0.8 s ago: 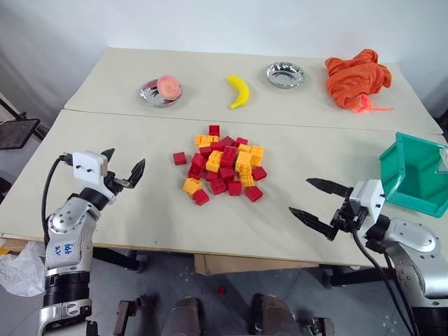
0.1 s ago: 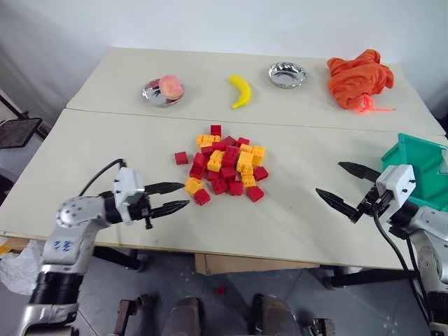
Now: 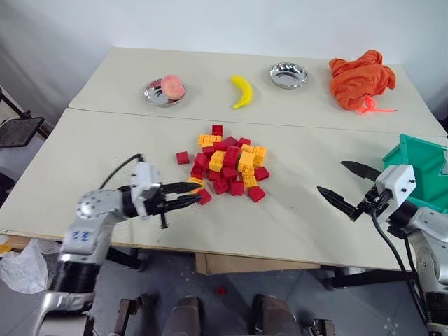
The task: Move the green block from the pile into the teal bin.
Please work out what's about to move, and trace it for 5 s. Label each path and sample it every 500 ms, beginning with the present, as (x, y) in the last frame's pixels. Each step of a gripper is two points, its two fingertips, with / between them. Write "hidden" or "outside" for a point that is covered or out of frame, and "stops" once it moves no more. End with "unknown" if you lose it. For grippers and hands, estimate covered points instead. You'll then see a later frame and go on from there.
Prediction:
green block: hidden hidden (242, 159) (239, 160) (239, 160) (242, 160) (239, 160) (242, 154) (244, 148) (301, 179) (319, 180)
left gripper: (202, 185)/(202, 197) (218, 170)/(218, 178) (233, 156)/(233, 160) (208, 168)/(212, 175) (157, 169)/(169, 185) (210, 137)/(224, 162) (240, 149)/(244, 165) (242, 142)/(246, 158) (244, 136)/(249, 152) (303, 169)/(304, 186) (293, 159)/(296, 186)
right gripper: (340, 162)/(317, 186) (332, 160)/(307, 184) (323, 159)/(297, 181) (320, 161)/(295, 183) (320, 164)/(296, 186) (321, 162)/(298, 184) (325, 169)/(300, 191) (325, 167)/(300, 188) (326, 165)/(300, 186) (390, 194)/(356, 212) (376, 189)/(343, 206)

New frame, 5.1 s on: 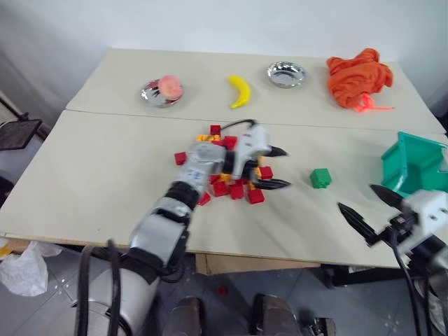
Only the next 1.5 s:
left gripper: (288, 154)/(291, 184) (216, 166)/(222, 199) (218, 170)/(224, 204) (250, 156)/(258, 191)
right gripper: (370, 186)/(337, 202) (335, 178)/(315, 186) (332, 178)/(318, 184) outside

